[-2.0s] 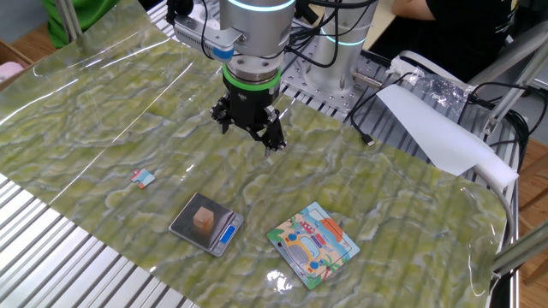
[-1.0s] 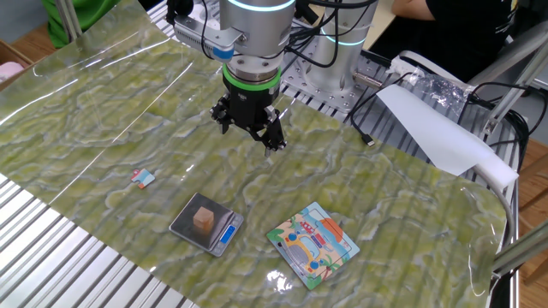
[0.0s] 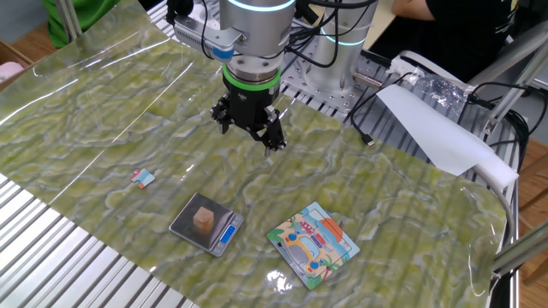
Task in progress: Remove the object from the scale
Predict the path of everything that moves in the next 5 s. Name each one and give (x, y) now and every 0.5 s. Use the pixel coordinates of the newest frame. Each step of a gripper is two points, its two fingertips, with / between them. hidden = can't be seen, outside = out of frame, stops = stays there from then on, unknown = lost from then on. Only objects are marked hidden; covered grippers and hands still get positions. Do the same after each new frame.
gripper: (267, 154)/(226, 132) (265, 155)/(228, 133) (254, 152)/(238, 142) (246, 148)/(246, 148) (244, 148)/(244, 148) (235, 151)/(235, 151) (228, 155)/(228, 155) (227, 154)/(227, 154) (227, 155)/(227, 155) (223, 154)/(223, 154) (223, 154)/(223, 154)

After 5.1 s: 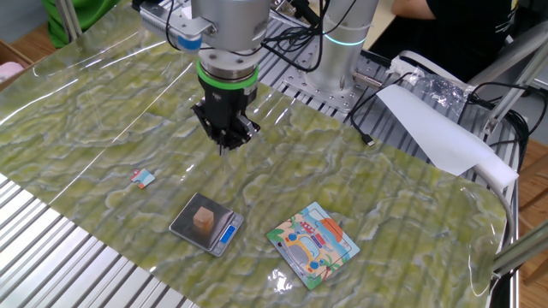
gripper: (222, 154)/(222, 154) (214, 159)/(214, 159) (205, 170)/(205, 170) (207, 184)/(207, 184) (207, 191)/(207, 191) (201, 192)/(201, 192) (200, 195)/(200, 195) (198, 201)/(196, 200) (204, 209)/(190, 200) stops

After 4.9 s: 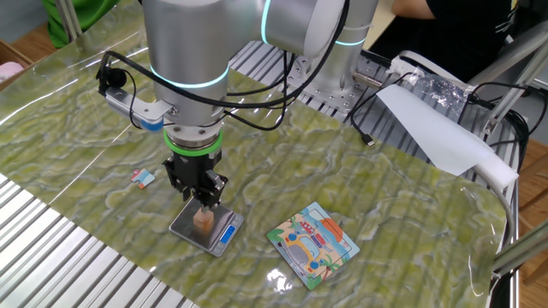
gripper: (204, 209)/(188, 200) (202, 210)/(186, 201) (202, 207)/(186, 198) (201, 209)/(185, 199) (202, 207)/(185, 198) (202, 208)/(185, 200) (203, 209)/(186, 200) (204, 213)/(188, 204) (200, 217)/(184, 208) (203, 206)/(187, 197) (217, 206)/(202, 196)

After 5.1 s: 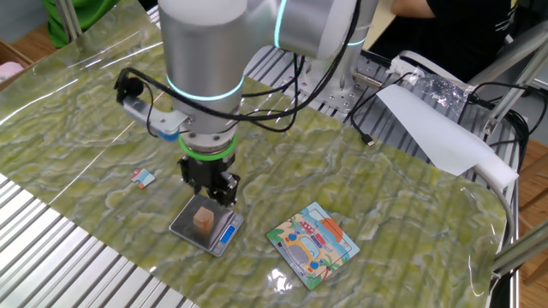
small wooden cube: (203, 218) (203, 218) (203, 218) (203, 218) (203, 219) (202, 221) (202, 217) (209, 201) (224, 194) (242, 184) (256, 177)
gripper: (218, 206)/(201, 196) (216, 213)/(194, 199) (215, 222)/(192, 208) (215, 227)/(193, 213) (212, 228)/(190, 214) (208, 227)/(193, 217) (206, 223)/(196, 217) (212, 209)/(202, 203) (230, 198)/(221, 191) (251, 188)/(241, 181) (261, 183)/(252, 176)

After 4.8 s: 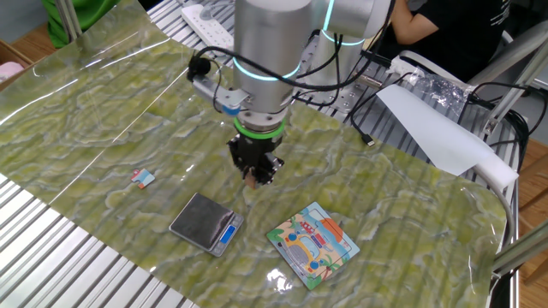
small wooden cube: (253, 179) (259, 175) (262, 179) (263, 185) (265, 189) stops
gripper: (258, 185)/(249, 178) (264, 181)/(255, 175) (267, 190)/(259, 183) (269, 194)/(261, 187) (269, 197)/(261, 190) (270, 196)/(260, 188) (278, 186)/(254, 166) (274, 168)/(254, 154) (272, 158)/(253, 146) (259, 147)/(257, 147) (257, 147)/(257, 147)

